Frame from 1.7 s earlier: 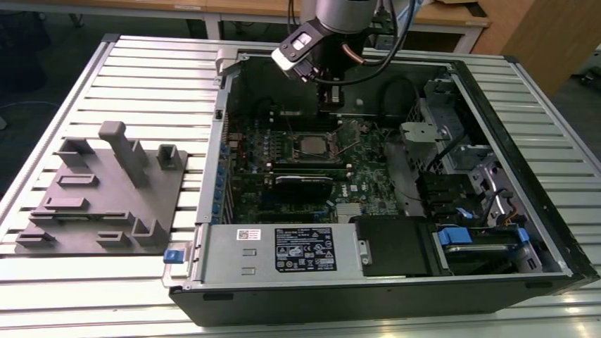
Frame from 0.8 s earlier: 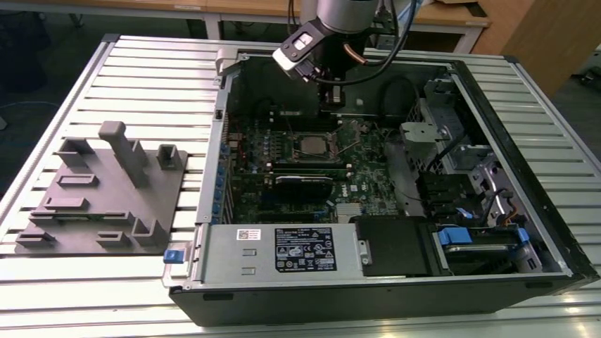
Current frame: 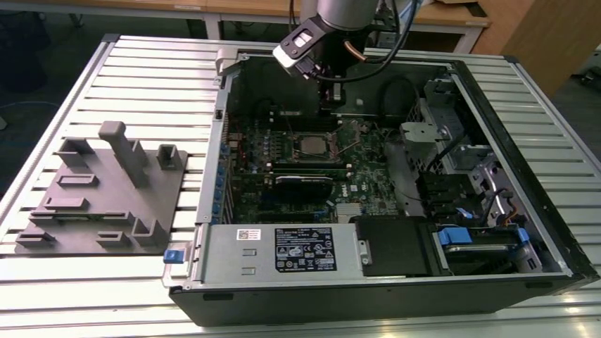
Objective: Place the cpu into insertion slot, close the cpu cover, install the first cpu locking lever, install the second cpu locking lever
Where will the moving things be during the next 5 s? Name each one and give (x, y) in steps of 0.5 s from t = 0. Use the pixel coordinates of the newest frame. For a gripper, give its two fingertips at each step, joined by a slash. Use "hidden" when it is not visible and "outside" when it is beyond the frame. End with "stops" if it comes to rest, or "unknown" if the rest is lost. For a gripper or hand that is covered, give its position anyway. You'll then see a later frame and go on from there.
gripper: (322, 124)/(322, 124) (323, 124)/(323, 124) (325, 124)/(325, 124) (327, 124)/(327, 124) (327, 124)/(327, 124) (328, 124)/(328, 124) (330, 124)/(330, 124) stops

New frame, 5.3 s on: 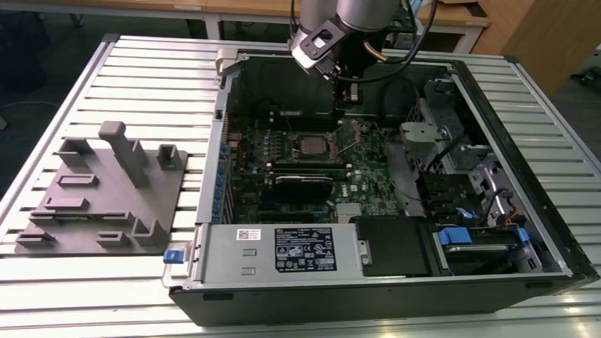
gripper: (336, 124)/(336, 124) (336, 124)/(336, 124) (337, 124)/(337, 124) (338, 124)/(338, 124) (338, 126)/(338, 125) (340, 127)/(340, 127) (344, 128)/(344, 128) (347, 128)/(347, 128) stops

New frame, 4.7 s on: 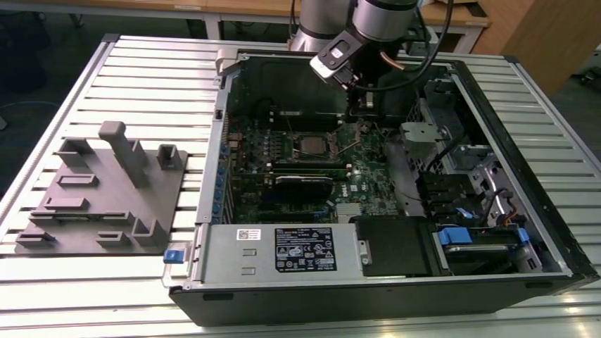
gripper: (349, 129)/(349, 128) (350, 129)/(350, 128) (350, 129)/(350, 128) (351, 129)/(351, 129) (354, 129)/(354, 129) (356, 130)/(356, 130) (359, 130)/(359, 130) (363, 131)/(362, 130) stops

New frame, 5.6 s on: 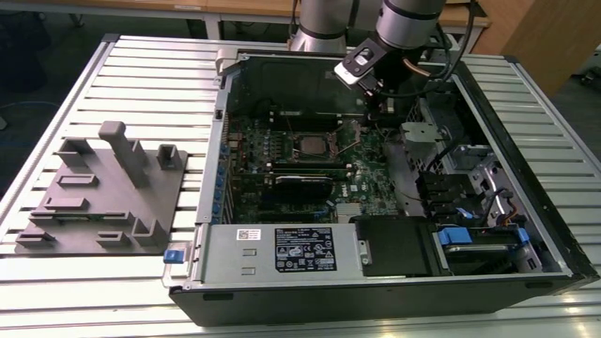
gripper: (366, 132)/(366, 132) (366, 135)/(366, 135) (365, 137)/(365, 137) (362, 137)/(362, 137) (360, 137)/(360, 137) (360, 137)/(360, 137) (358, 137)/(358, 137) (356, 137)/(356, 137) (355, 137)/(355, 137) stops

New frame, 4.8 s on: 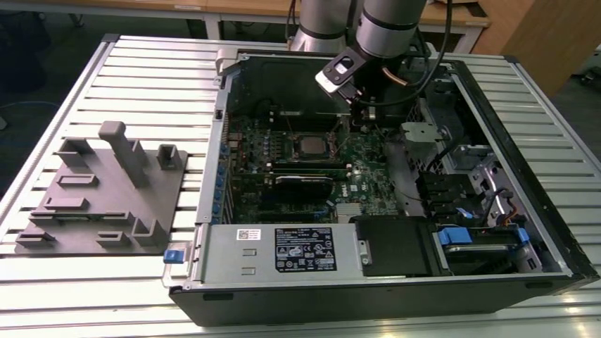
metal cpu cover: (339, 132) (338, 132) (338, 132) (337, 132) (336, 131) (335, 131) (334, 131) (333, 131) (332, 131) (331, 131) (317, 140)
gripper: (351, 137)/(351, 137) (351, 137)/(351, 137) (350, 137)/(350, 137) (348, 137)/(348, 137) (346, 137)/(346, 137) (345, 137)/(345, 137) (344, 137)/(344, 137) (342, 137)/(342, 137) stops

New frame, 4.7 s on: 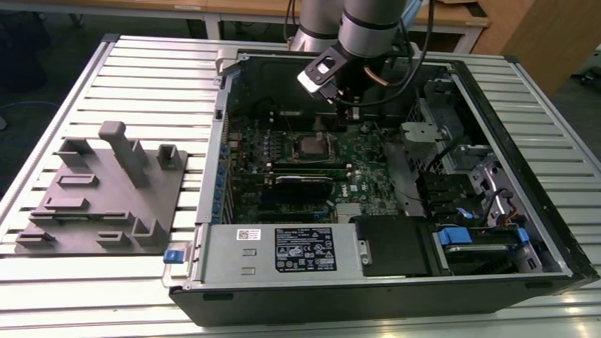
metal cpu cover: (324, 132) (313, 145) stops
gripper: (339, 137)/(339, 137) (337, 138)/(337, 137) (334, 138)/(334, 138) (331, 139)/(331, 138) (326, 139)/(326, 139) (320, 140)/(320, 140) (316, 142)/(316, 142) (313, 144)/(313, 144) (310, 147)/(310, 147) (307, 148)/(307, 148) (305, 149)/(305, 149)

